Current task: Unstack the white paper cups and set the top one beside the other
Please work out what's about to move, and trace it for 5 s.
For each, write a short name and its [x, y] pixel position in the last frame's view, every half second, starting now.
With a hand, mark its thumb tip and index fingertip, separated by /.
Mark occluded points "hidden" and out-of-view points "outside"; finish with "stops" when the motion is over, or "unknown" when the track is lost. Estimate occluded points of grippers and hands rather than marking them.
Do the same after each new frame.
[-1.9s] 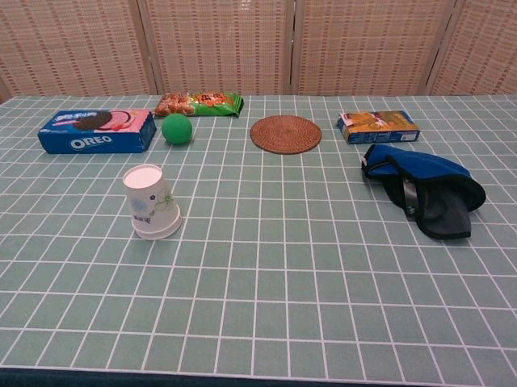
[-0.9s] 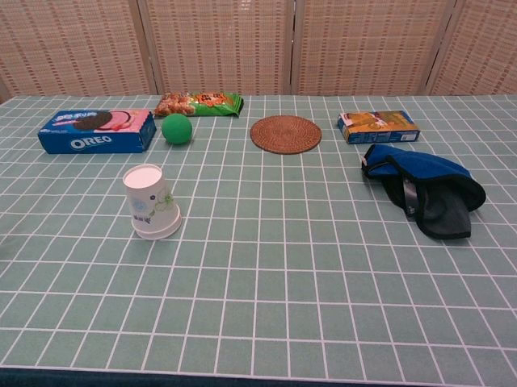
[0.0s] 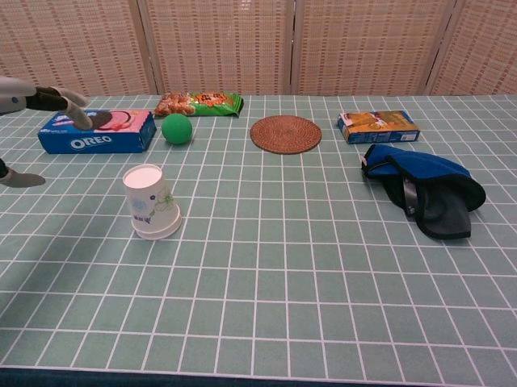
silver and black robot hand: [43, 181]/[89, 127] [90, 187]/[132, 139] [120, 195]/[155, 151] [122, 196]/[155, 156] [125, 199]/[157, 160] [125, 198]/[156, 163] [128, 196]/[156, 164] [131, 195]/[158, 165] [134, 196]/[157, 169] [135, 193]/[157, 169] [133, 183]/[156, 157]

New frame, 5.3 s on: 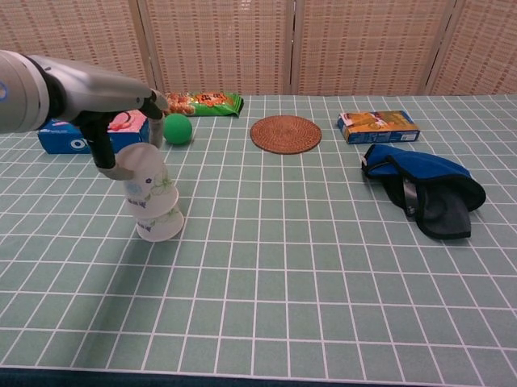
white paper cup with floral print: [147, 181] [138, 157] [108, 144] [83, 152] [68, 172] [60, 190] [64, 201] [71, 207] [75, 207] stops
silver and black robot hand: [132, 175]/[155, 148] [123, 151]/[147, 123] [90, 136]/[116, 108] [63, 145]/[88, 116] [48, 166]/[72, 138] [40, 185]/[62, 158] [44, 196]/[64, 170] [55, 202]/[74, 176] [58, 199]/[84, 162] [35, 181]/[64, 133] [0, 160]/[24, 106]

